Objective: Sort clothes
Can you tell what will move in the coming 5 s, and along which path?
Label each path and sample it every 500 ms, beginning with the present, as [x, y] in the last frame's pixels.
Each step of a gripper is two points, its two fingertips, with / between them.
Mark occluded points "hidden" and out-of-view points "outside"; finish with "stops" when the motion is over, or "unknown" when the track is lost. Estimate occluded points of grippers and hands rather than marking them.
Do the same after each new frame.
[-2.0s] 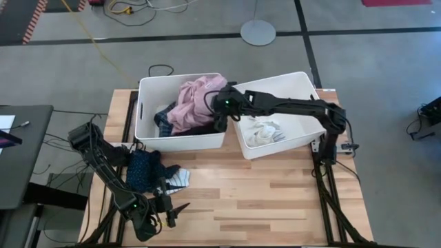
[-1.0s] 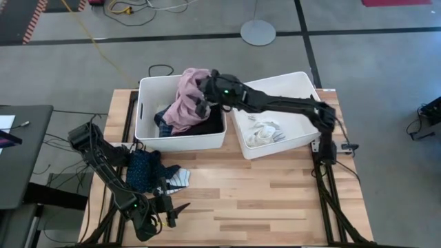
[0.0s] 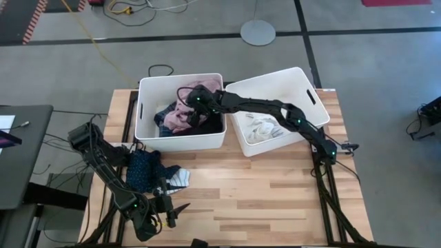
white striped sock: [174, 182] [174, 182] [174, 182] [174, 182] [174, 182] [176, 181] [181, 180] [184, 193] [187, 192] [190, 190] [191, 188]
robot's left gripper: [187, 188]/[190, 204] [187, 189]/[190, 205] [187, 190]/[190, 206] [181, 185]/[183, 199] [175, 184]/[175, 196] [174, 184]/[174, 193] [177, 187]/[177, 187] [185, 187]/[185, 187] [185, 183]/[185, 183] [190, 187]/[190, 187] [192, 188]/[192, 188]
robot's right gripper: [187, 116]/[192, 106] [178, 112]/[183, 100] [182, 111]/[185, 96] [195, 119]/[197, 103] [206, 138]/[207, 122] [215, 161]/[214, 145] [218, 169]/[216, 152] [215, 175]/[213, 158] [202, 192]/[199, 175] [195, 195]/[192, 179] [192, 192]/[190, 176]

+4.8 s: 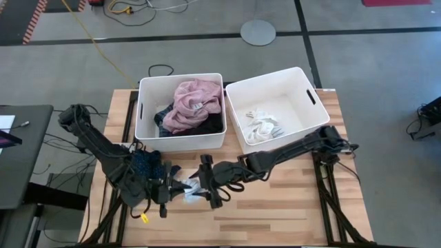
white striped sock: [192, 189] [191, 185] [189, 166] [186, 148] [203, 120] [229, 94] [252, 107] [253, 112] stops
robot's left gripper: [192, 188]/[192, 188] [193, 187]/[193, 187] [189, 174]/[190, 178] [174, 172]/[174, 181] [169, 178]/[169, 186] [168, 181]/[168, 190] [165, 182]/[165, 192] [155, 175]/[156, 186] [149, 180]/[151, 192] [132, 174]/[135, 185] [134, 173]/[138, 183]
robot's right gripper: [193, 195]/[190, 178] [191, 185]/[191, 178] [190, 172]/[190, 171] [189, 148]/[189, 148] [196, 121]/[196, 120] [233, 98]/[233, 98] [257, 103]/[257, 103] [261, 110]/[261, 110] [262, 109]/[263, 108] [257, 115]/[263, 105] [254, 115]/[261, 104]

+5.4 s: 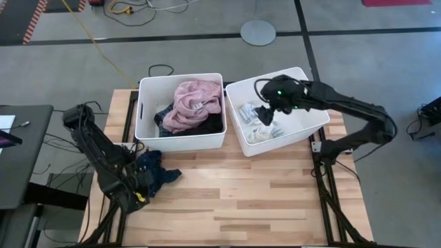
navy dotted garment: [153, 173] [158, 176] [176, 185] [185, 191] [187, 192] [187, 192] [187, 192] [188, 191] [189, 185] [189, 170] [188, 147]
robot's left gripper: [146, 179]/[149, 189] [156, 188]/[156, 189] [173, 197]/[173, 198] [177, 195]/[177, 196] [179, 194]/[178, 195] [178, 195]/[178, 196] [181, 195]/[180, 196] [183, 195]/[183, 197] [190, 198]/[189, 199] [193, 185]/[193, 186] [194, 161]/[193, 162]
robot's right gripper: [255, 109]/[263, 97] [251, 119]/[258, 105] [240, 148]/[241, 131] [225, 191]/[221, 174] [210, 206]/[205, 191] [204, 209]/[199, 194] [203, 213]/[198, 202] [198, 197]/[197, 196] [193, 184]/[193, 184] [193, 169]/[193, 169] [196, 139]/[196, 139]

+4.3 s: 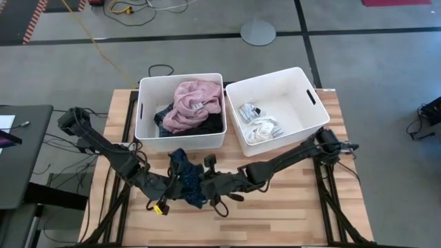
navy dotted garment: [189, 179] [188, 156] [188, 134] [187, 111] [181, 105] [175, 99] [175, 109] [177, 115] [178, 116] [172, 113] [167, 117]
robot's left gripper: [192, 191]/[192, 193] [194, 171]/[194, 172] [196, 147]/[196, 148] [192, 124]/[192, 125] [181, 107]/[182, 109] [171, 105]/[171, 106] [167, 108]/[168, 109] [170, 115]/[171, 120] [173, 114]/[174, 122] [168, 109]/[170, 118] [151, 106]/[153, 117]
robot's right gripper: [193, 177]/[193, 177] [194, 152]/[194, 152] [196, 122]/[196, 122] [194, 100]/[194, 100] [193, 85]/[193, 85] [179, 87]/[179, 87] [179, 95]/[179, 95] [182, 102]/[183, 102] [185, 109]/[185, 108] [182, 110]/[183, 104] [187, 104]/[187, 92]

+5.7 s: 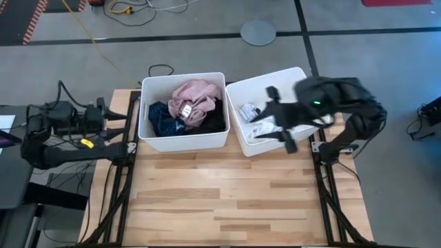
robot's left gripper: [131, 118]/[132, 128] [132, 130]/[131, 140] [132, 138]/[129, 149] [134, 129]/[134, 139] [132, 118]/[135, 128] [138, 130]/[138, 141] [135, 122]/[137, 132] [145, 121]/[145, 131] [153, 121]/[152, 130] [156, 135]/[152, 145] [164, 142]/[161, 152]
robot's right gripper: [253, 138]/[249, 123] [281, 145]/[278, 131] [287, 164]/[283, 150] [288, 169]/[284, 156] [286, 163]/[284, 151] [290, 168]/[286, 156] [287, 167]/[284, 158] [280, 161]/[278, 154] [277, 154]/[275, 148] stops

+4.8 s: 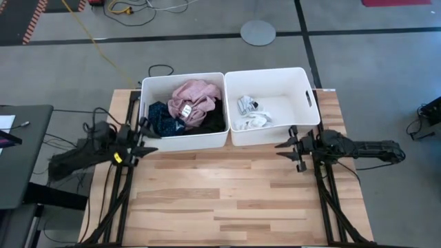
navy dotted garment: [165, 120] [165, 121] [163, 131] stops
robot's left gripper: [162, 138]/[159, 148] [166, 152]/[162, 162] [159, 170]/[153, 180] [150, 189]/[140, 196] [160, 195]/[151, 202] [166, 183]/[159, 191] stops

